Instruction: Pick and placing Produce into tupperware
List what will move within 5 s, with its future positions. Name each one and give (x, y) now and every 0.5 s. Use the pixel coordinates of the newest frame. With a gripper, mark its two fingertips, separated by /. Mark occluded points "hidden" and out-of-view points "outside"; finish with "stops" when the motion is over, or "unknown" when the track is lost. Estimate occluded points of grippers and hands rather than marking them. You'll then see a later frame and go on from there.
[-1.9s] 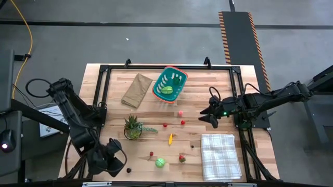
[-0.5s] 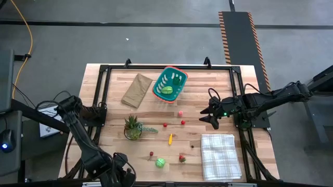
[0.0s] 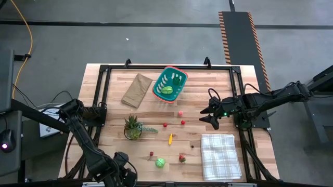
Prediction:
robot's left gripper: (124, 176)/(124, 176) (123, 171)/(124, 171) (124, 171)/(128, 172) (124, 170)/(128, 172) (125, 173)/(130, 175) (126, 171)/(131, 173) stops

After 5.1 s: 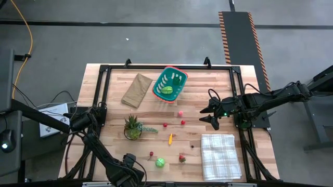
robot's left gripper: (127, 169)/(132, 172) (128, 170)/(133, 173) (127, 170)/(133, 173) (127, 170)/(133, 173) (128, 170)/(134, 172) (128, 170)/(133, 172) (128, 170)/(133, 172) (129, 170)/(132, 172) (131, 166)/(134, 168) (145, 159)/(148, 161) (155, 140)/(157, 142)

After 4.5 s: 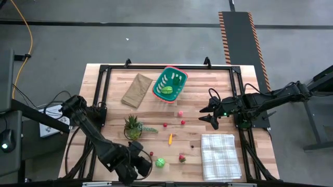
robot's left gripper: (145, 159)/(148, 161) (155, 140)/(157, 142) (159, 113)/(161, 115) (161, 88)/(163, 91) (161, 71)/(162, 73) (162, 68)/(163, 70) (163, 65)/(164, 67) (164, 59)/(166, 62) (163, 67)/(165, 70) (167, 76)/(168, 78) (167, 78)/(168, 81)
robot's right gripper: (199, 119)/(199, 112) (198, 120)/(198, 113) (196, 116)/(196, 110) (195, 110)/(196, 105) (195, 105)/(197, 101) (195, 101)/(197, 98) (195, 100)/(197, 97) stops

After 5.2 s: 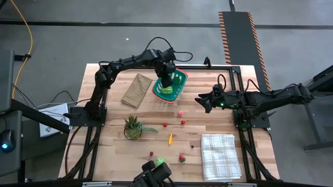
robot's left gripper: (167, 79)/(168, 82) (166, 79)/(167, 82) (166, 79)/(168, 83) (168, 80)/(169, 82) (173, 69)/(174, 70) (169, 73)/(169, 73) (151, 72)/(151, 72) (136, 88)/(136, 88) (131, 110)/(131, 110) (124, 117)/(124, 117) (121, 122)/(121, 122)
robot's right gripper: (195, 99)/(198, 95) (195, 99)/(198, 95) (195, 99)/(198, 95) (195, 99)/(198, 96) (194, 101)/(196, 97) (196, 99)/(196, 98) (203, 96)/(203, 96) (197, 111)/(197, 111) (198, 124)/(198, 124) (185, 125)/(185, 125) (191, 131)/(191, 131)

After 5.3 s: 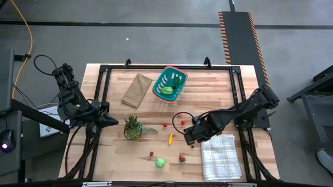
robot's right gripper: (199, 139)/(199, 139) (194, 146)/(194, 146) (200, 155)/(200, 155) (195, 157)/(195, 157) (193, 157)/(194, 156) (190, 158)/(193, 157) (188, 157)/(191, 156) (183, 156)/(187, 155) (187, 162)/(190, 159) (195, 153)/(196, 148) (193, 138)/(193, 133)

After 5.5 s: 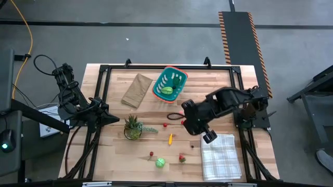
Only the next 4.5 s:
robot's right gripper: (191, 131)/(189, 127) (192, 130)/(189, 127) (195, 126)/(193, 123) (207, 138)/(205, 135) (205, 146)/(202, 143) (200, 149)/(197, 146) (197, 149)/(194, 147) stops

